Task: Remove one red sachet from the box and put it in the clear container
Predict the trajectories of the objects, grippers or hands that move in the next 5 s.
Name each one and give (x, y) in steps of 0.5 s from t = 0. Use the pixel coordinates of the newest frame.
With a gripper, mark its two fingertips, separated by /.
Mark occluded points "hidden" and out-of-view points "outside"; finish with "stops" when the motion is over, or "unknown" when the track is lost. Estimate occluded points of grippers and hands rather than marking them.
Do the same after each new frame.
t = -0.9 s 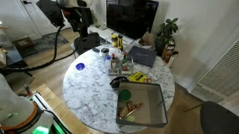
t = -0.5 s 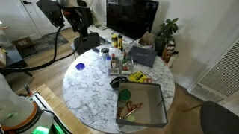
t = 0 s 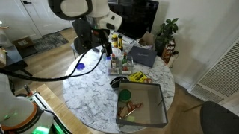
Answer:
red sachet: (139, 105) (139, 105) (139, 105) (139, 105) (139, 105) (139, 105) hidden (139, 105) (139, 105) (139, 104) (139, 101)
gripper: (108, 56)/(102, 46) (132, 76)/(126, 65) (135, 90)/(129, 79) (136, 90)/(130, 80) (140, 97)/(134, 87) (145, 103)/(139, 93) (144, 105)/(140, 97) (143, 105)/(140, 100) (142, 106)/(140, 102) (142, 104)/(142, 104) (146, 101)/(146, 101)

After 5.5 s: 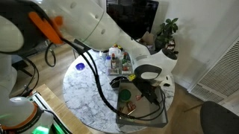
gripper: (143, 97)/(143, 97) (127, 87)/(127, 87) (109, 71)/(109, 71) (110, 72)/(110, 72) (107, 54)/(107, 54) (106, 47)/(106, 47) (112, 55)/(112, 55) (115, 61)/(115, 61) (116, 63)/(115, 62) (119, 62)/(113, 57) (108, 57)/(98, 52)

